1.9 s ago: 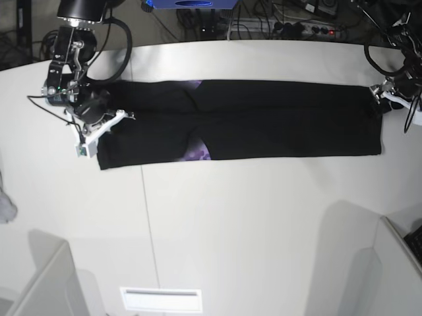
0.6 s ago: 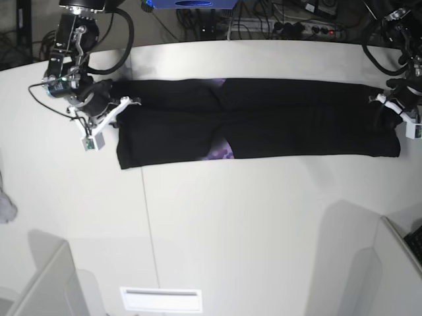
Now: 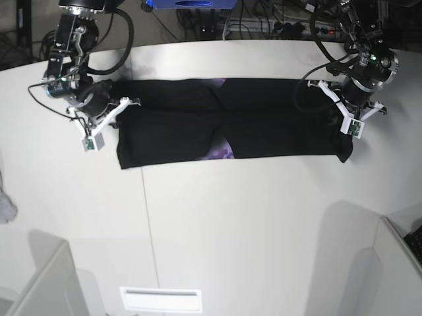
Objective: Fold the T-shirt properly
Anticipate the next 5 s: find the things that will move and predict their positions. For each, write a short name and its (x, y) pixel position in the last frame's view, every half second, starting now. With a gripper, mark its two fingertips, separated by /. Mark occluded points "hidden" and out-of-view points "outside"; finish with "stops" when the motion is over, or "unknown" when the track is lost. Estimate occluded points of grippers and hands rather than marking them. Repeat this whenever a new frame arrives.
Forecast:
black T-shirt with sun print: (232, 120) (228, 120) (222, 120) stops
robot's left gripper: (327, 124)/(325, 124) (293, 125)/(291, 124) (269, 123)/(267, 122) (266, 122)/(264, 121) (266, 121)/(264, 120) (266, 120)/(264, 120) (260, 124)/(233, 108) (258, 123)/(238, 111) (387, 110)/(387, 110) (392, 98)/(392, 98) (377, 106)/(377, 106)
robot's right gripper: (123, 131)/(123, 131) (123, 132)/(123, 132) (124, 128)/(124, 128) (124, 129)/(124, 129) (124, 129)/(124, 129) (124, 129)/(124, 129) (125, 128)/(124, 128) (123, 131)/(123, 131) (116, 153)/(93, 147) (117, 141)/(100, 132) (143, 132)/(126, 126)

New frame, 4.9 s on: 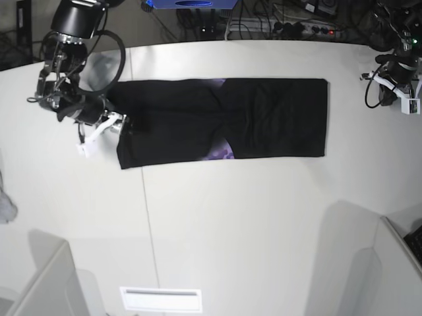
black T-shirt with sun print: (221, 120) (221, 120) (214, 123) (211, 127) (226, 126) (237, 126) (232, 131) (228, 134) (230, 135) (235, 136) (241, 135)
robot's left gripper: (381, 106)/(381, 106) (357, 116)/(357, 116) (328, 126)/(327, 126) (298, 129)/(298, 129) (299, 128)/(299, 128) (298, 128)/(297, 128) (280, 138)/(280, 138) (276, 148)/(276, 148) (277, 144)/(277, 144) (291, 141)/(291, 141) (327, 118)/(327, 118)
robot's right gripper: (141, 134)/(123, 127) (140, 127)/(131, 125) (127, 131)/(125, 131) (135, 151)/(132, 150) (183, 148)/(181, 148) (221, 148)/(219, 149) (221, 155)/(219, 156) (227, 169)/(225, 169) (228, 170)/(226, 170) (252, 156)/(249, 157) (277, 148)/(275, 149)

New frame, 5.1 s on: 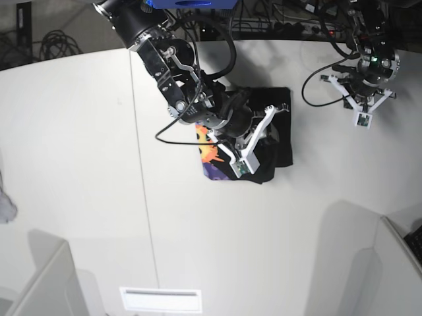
black T-shirt with sun print: (243, 135) (245, 133) (246, 133) (249, 132) (254, 130) (254, 130) (254, 130) (254, 130) (254, 129) (241, 129) (215, 130)
robot's left gripper: (342, 108)/(342, 108) (371, 86)/(371, 86) (372, 86)/(372, 86) (372, 85)/(372, 85) (379, 86)/(379, 86) (358, 97)/(354, 97) (339, 125)/(311, 125) (298, 131)/(274, 130) (276, 129)/(272, 129) (263, 135)/(257, 132) (238, 152)/(235, 145)
robot's right gripper: (275, 146)/(272, 146) (281, 137)/(278, 138) (286, 132)/(267, 137) (312, 122)/(290, 134) (336, 122)/(319, 138) (209, 166)/(208, 166) (185, 147)/(184, 147) (180, 143)/(179, 143) (169, 145)/(169, 145) (119, 141)/(119, 140) (105, 121)/(104, 121)

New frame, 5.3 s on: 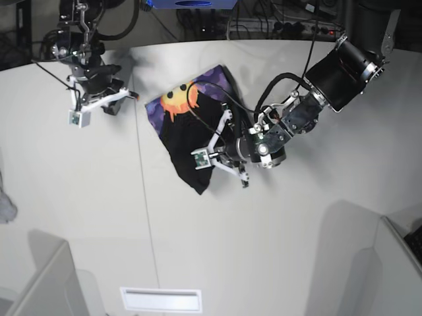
black T-shirt with sun print: (197, 125) (189, 117) (185, 113) (186, 117) (188, 123) (190, 128) stops
robot's left gripper: (215, 150)/(213, 143) (196, 144)/(197, 137) (188, 138)/(189, 131) (190, 143)/(191, 136) (179, 171)/(183, 140) (187, 203)/(185, 197) (230, 145)/(230, 144) (264, 70)/(264, 70) (259, 3)/(259, 3) outside outside
robot's right gripper: (113, 118)/(113, 117) (119, 118)/(119, 118) (104, 112)/(104, 112) (104, 113)/(104, 113) (104, 110)/(104, 110) (96, 109)/(96, 109) (90, 90)/(90, 90) (78, 46)/(78, 46) (89, 3)/(88, 3) outside outside

